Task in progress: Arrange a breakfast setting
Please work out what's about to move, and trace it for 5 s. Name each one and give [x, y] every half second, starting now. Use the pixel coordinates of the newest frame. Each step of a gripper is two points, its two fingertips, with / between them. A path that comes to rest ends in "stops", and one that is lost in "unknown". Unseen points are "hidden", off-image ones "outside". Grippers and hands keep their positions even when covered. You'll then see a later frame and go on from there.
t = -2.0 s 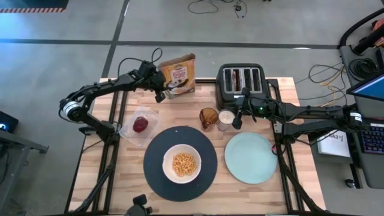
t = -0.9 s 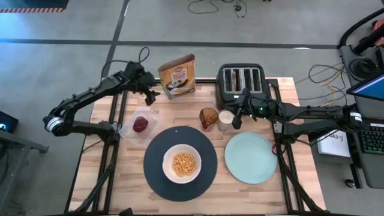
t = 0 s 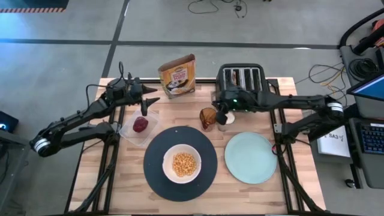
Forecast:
robot's left gripper: [158, 91]/[160, 98] [158, 90]/[160, 97] [163, 97]/[164, 104] [163, 92]/[164, 100] [162, 89]/[163, 97] [163, 82]/[165, 89] stops
robot's right gripper: [211, 103]/[211, 102] [210, 104]/[210, 103] [214, 122]/[214, 121] [202, 126]/[202, 125] [205, 116]/[205, 114] [207, 114]/[207, 113] [204, 112]/[204, 111] [204, 110]/[204, 109] [203, 114]/[204, 107] [204, 110]/[204, 103] [200, 112]/[200, 106]

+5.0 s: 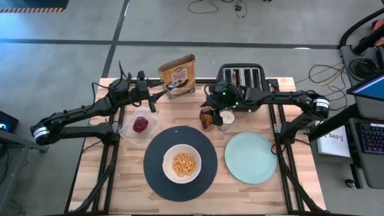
dark red spoon: [204, 120] [204, 120] [204, 119] [206, 115] [209, 106] [202, 103] [189, 106] [183, 112] [187, 118] stops
robot's left gripper: [165, 83]/[167, 90] [165, 83]/[167, 90] [165, 83]/[167, 90] [165, 83]/[167, 90] [166, 85]/[168, 92] [168, 88]/[170, 96] [168, 89]/[170, 96] [168, 89]/[170, 96] [173, 100]/[173, 108] [184, 107]/[183, 114] [189, 109]/[189, 113]
robot's right gripper: [200, 112]/[200, 106] [199, 111]/[199, 108] [199, 110]/[199, 110] [203, 107]/[203, 107] [208, 98]/[208, 98] [204, 96]/[204, 96] [185, 99]/[185, 99] [181, 110]/[181, 110] [184, 115]/[184, 115] stops

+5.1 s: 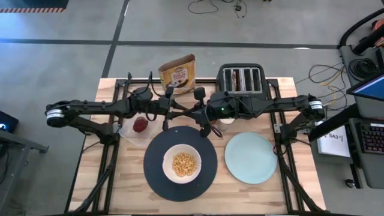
dark red spoon: [185, 116] [182, 115] [179, 114] [179, 111] [186, 109] [191, 108] [193, 106] [193, 105] [195, 108] [199, 112] [202, 116]
robot's left gripper: [189, 110]/[188, 112] [188, 111]/[188, 111] [183, 110]/[183, 110] [181, 109]/[181, 109] [184, 105]/[184, 105] [189, 106]/[189, 106] [189, 102]/[189, 102] [190, 102]/[190, 102] [189, 100]/[189, 102] [180, 95]/[181, 104] [172, 92]/[173, 102]
robot's right gripper: [183, 113]/[183, 113] [184, 113]/[183, 110] [193, 110]/[192, 104] [196, 111]/[196, 105] [187, 107]/[188, 101] [185, 103]/[185, 98] [186, 102]/[186, 96] [181, 101]/[181, 98] [183, 99]/[183, 99] [195, 98]/[195, 98] [197, 106]/[197, 106]

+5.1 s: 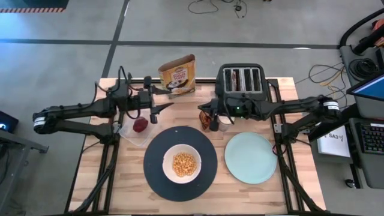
slice of toast: [235, 81] [235, 81] [235, 81] hidden [235, 81] [235, 81] [235, 81] [235, 81] [236, 80] [239, 77] [242, 98]
robot's left gripper: [172, 93]/[174, 102] [174, 93]/[176, 102] [174, 93]/[175, 102] [173, 90]/[175, 98] [170, 83]/[173, 92] [164, 76]/[168, 84] stops
robot's right gripper: [198, 106]/[198, 106] [195, 110]/[195, 110] [197, 106]/[198, 104] [225, 73]/[228, 71] [231, 70]/[234, 69] [231, 69]/[233, 68] [232, 71]/[235, 70] [229, 73]/[234, 72] [232, 72]/[233, 72] [236, 61]/[237, 61] [234, 79]/[235, 78]

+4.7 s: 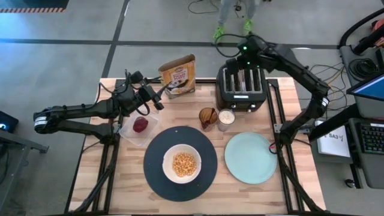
slice of toast: [241, 75] [244, 113] [254, 142] [264, 151] [259, 154] [256, 155] stops
robot's left gripper: [162, 77]/[167, 84] [162, 77]/[167, 84] [162, 77]/[167, 84] [162, 77]/[167, 84] [162, 77]/[167, 84] [162, 77]/[167, 84] [160, 86]/[164, 93] [156, 89]/[159, 93] [149, 110]/[151, 114] [143, 123]/[144, 124] [140, 115]/[141, 116]
robot's right gripper: [238, 61]/[239, 61] [234, 98]/[235, 97] [247, 137]/[248, 136] [257, 143]/[258, 143] [250, 149]/[252, 148] [241, 145]/[245, 143] [227, 123]/[229, 121] [238, 110]/[239, 109] [232, 101]/[233, 99] [223, 103]/[223, 101] [224, 106]/[224, 104]

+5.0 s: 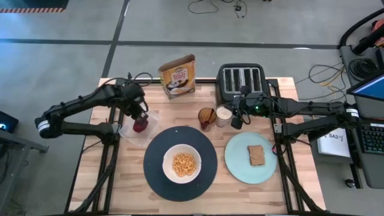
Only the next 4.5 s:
red apple: [140, 124] [140, 124] [140, 124] [141, 125] [141, 125] [142, 123] [150, 118] [175, 113] [187, 115] [187, 120]
robot's left gripper: [140, 115]/[141, 116] [136, 114]/[144, 119] [134, 121]/[144, 127] [135, 123]/[145, 129] [138, 123]/[146, 129] [140, 120]/[148, 127] [143, 114]/[151, 122] [174, 101]/[175, 114] [189, 112]/[186, 125] [189, 119]/[185, 130]
robot's right gripper: [224, 106]/[224, 104] [224, 106]/[225, 104] [224, 106]/[225, 104] [224, 106]/[225, 104] [224, 106]/[225, 104] [224, 106]/[225, 104] [224, 106]/[225, 104] [220, 111]/[221, 109] [212, 122]/[213, 120] [202, 128]/[204, 118]

